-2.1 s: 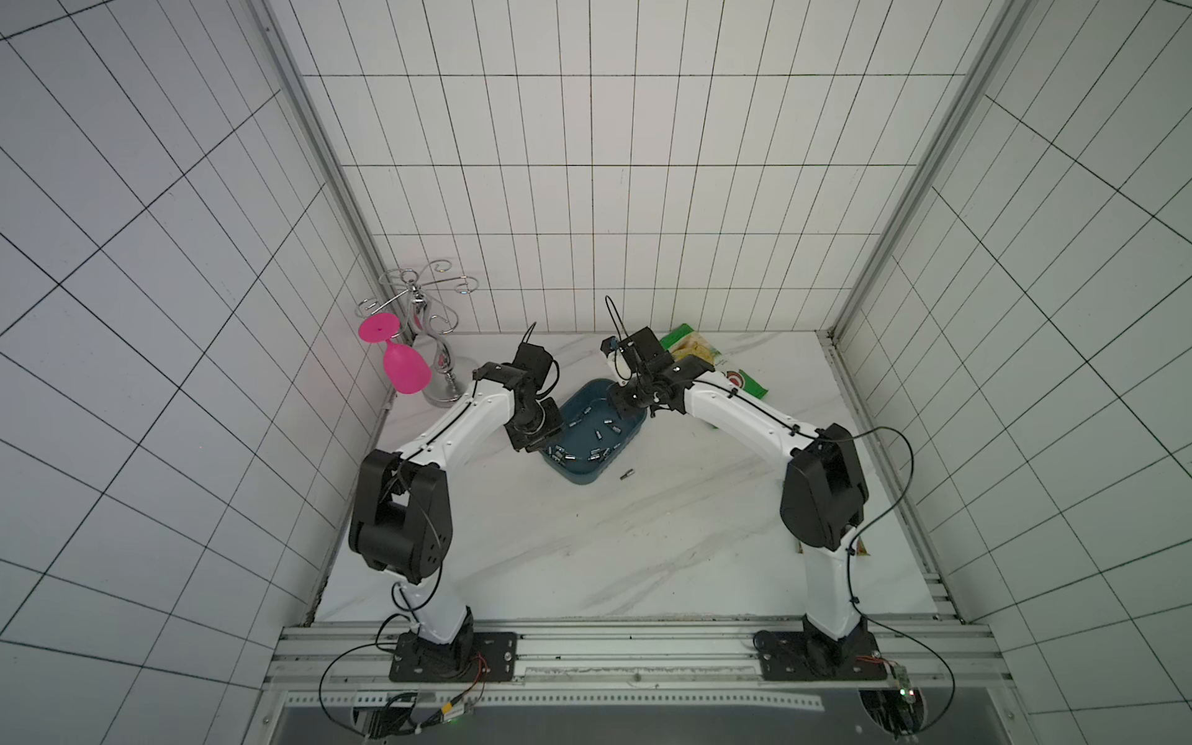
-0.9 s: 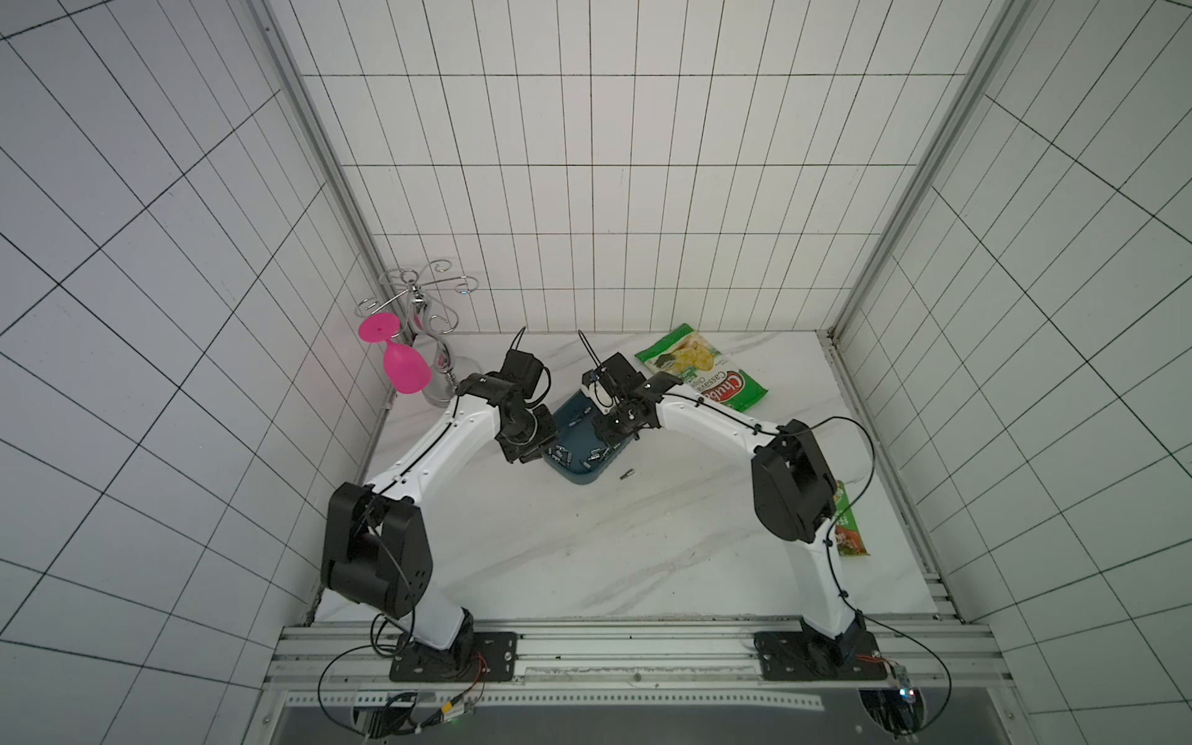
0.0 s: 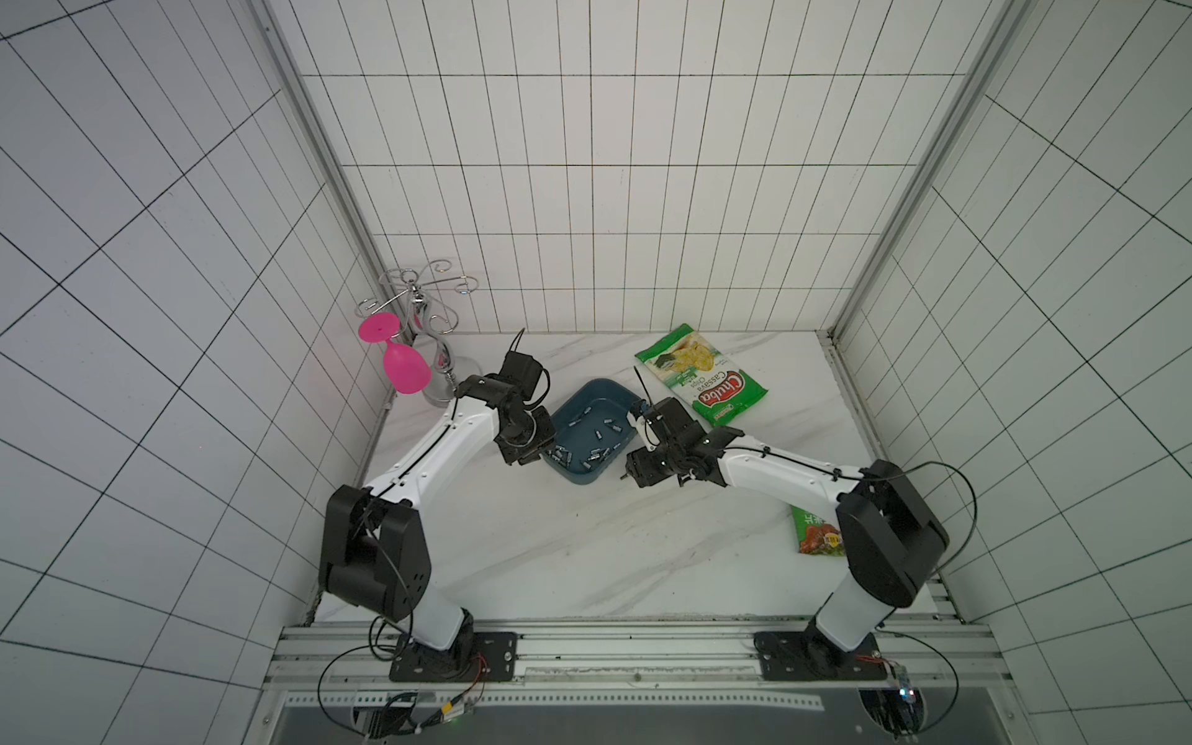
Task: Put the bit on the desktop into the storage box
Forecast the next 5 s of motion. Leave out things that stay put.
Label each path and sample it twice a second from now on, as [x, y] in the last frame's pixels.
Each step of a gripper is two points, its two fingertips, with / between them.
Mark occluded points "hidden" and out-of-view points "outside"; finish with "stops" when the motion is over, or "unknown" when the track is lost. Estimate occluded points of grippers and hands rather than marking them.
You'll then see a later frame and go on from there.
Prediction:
robot's right gripper: [628, 468]/[654, 457] [620, 480]/[649, 466] stops

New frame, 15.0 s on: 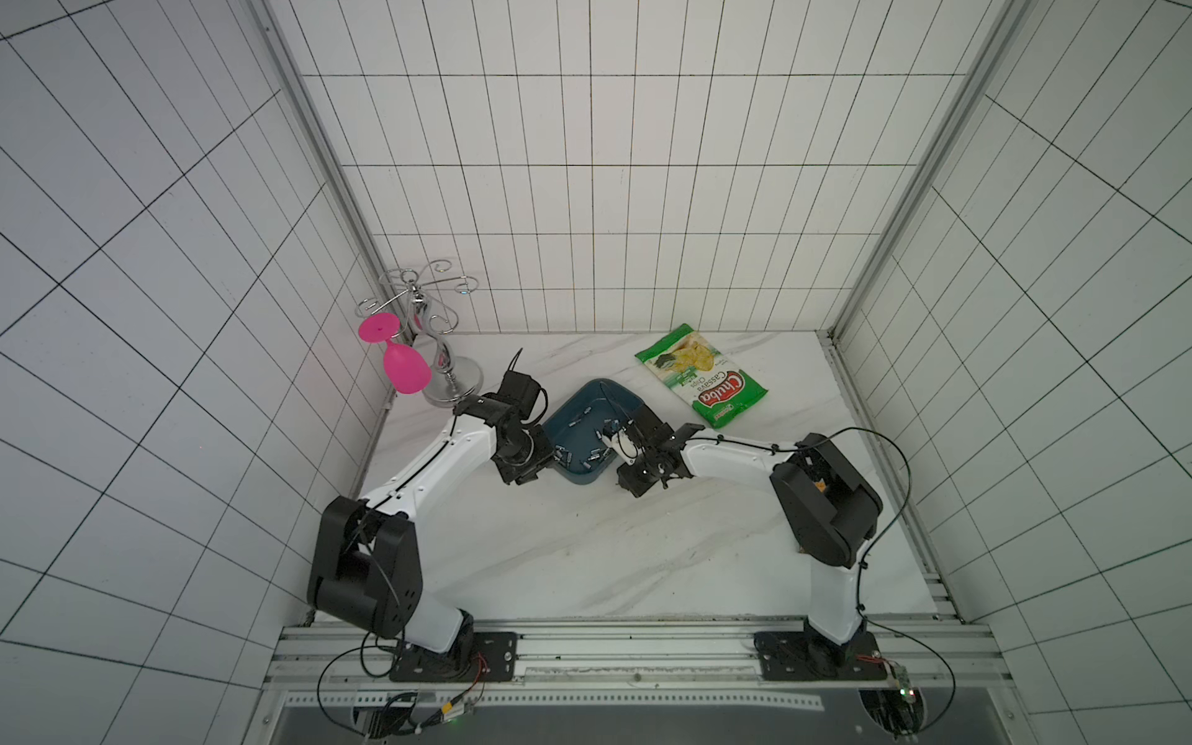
small metal screwdriver bit: hidden [644, 494] [654, 508] [655, 517] hidden hidden hidden hidden hidden hidden hidden
robot's right gripper: [624, 487]/[634, 478] [644, 493]/[654, 485] [650, 486]/[667, 471] [676, 535]/[696, 515] [660, 538]/[675, 519] [654, 535]/[665, 521] [653, 533]/[659, 526] [653, 522]/[656, 519] [604, 421]/[607, 418] [593, 446]/[596, 443] [592, 447]/[596, 444]

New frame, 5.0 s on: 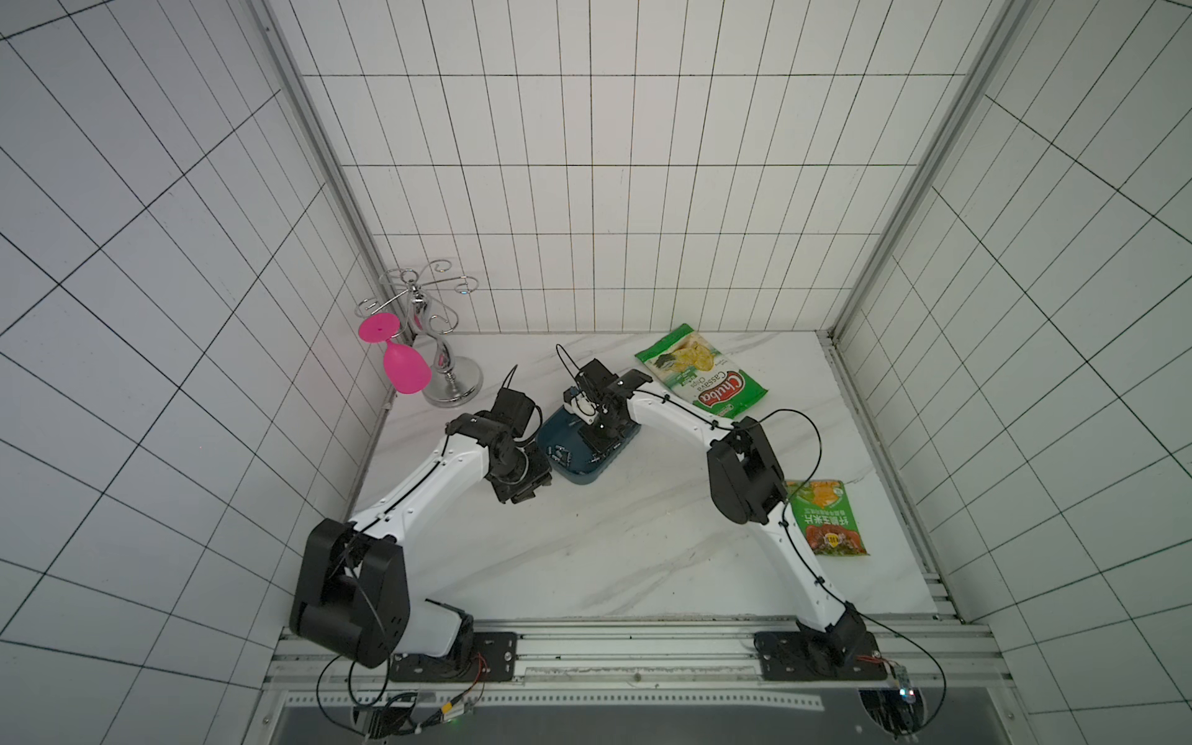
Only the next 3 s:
robot's left gripper: [534, 493]/[549, 483] [534, 491]/[549, 481] [513, 473]/[551, 448] [450, 441]/[498, 428] [429, 444]/[473, 428] [448, 423]/[490, 414] [449, 426]/[492, 417]
robot's right gripper: [592, 447]/[596, 444] [584, 441]/[598, 429] [636, 405]/[677, 378] [758, 443]/[809, 441] [770, 431]/[819, 435] [789, 431]/[836, 442] [791, 427]/[838, 439]

